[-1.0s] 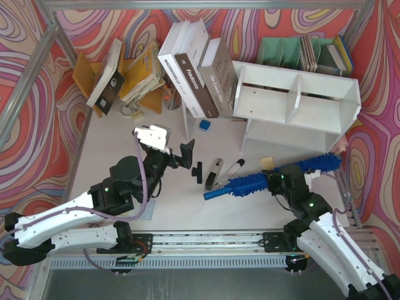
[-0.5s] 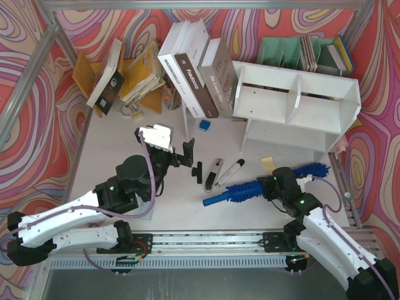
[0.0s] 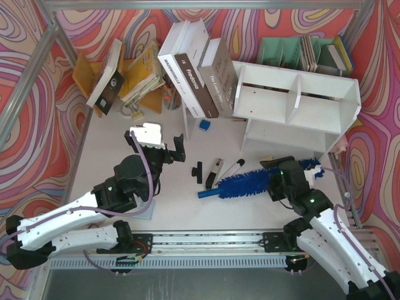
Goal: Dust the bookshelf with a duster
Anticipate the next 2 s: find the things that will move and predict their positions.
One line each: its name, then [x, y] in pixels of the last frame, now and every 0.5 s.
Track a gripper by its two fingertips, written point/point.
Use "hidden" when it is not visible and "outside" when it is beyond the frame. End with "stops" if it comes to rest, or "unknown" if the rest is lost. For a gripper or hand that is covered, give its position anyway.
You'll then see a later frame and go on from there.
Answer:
robot's left gripper: [153, 130]/[182, 134] [126, 149]/[152, 145] [107, 167]/[129, 159] [111, 164]/[132, 158] [112, 160]/[132, 154]
robot's right gripper: [261, 163]/[266, 183] [266, 152]/[285, 161] [266, 155]/[287, 159] [267, 152]/[289, 155] [261, 148]/[281, 147]

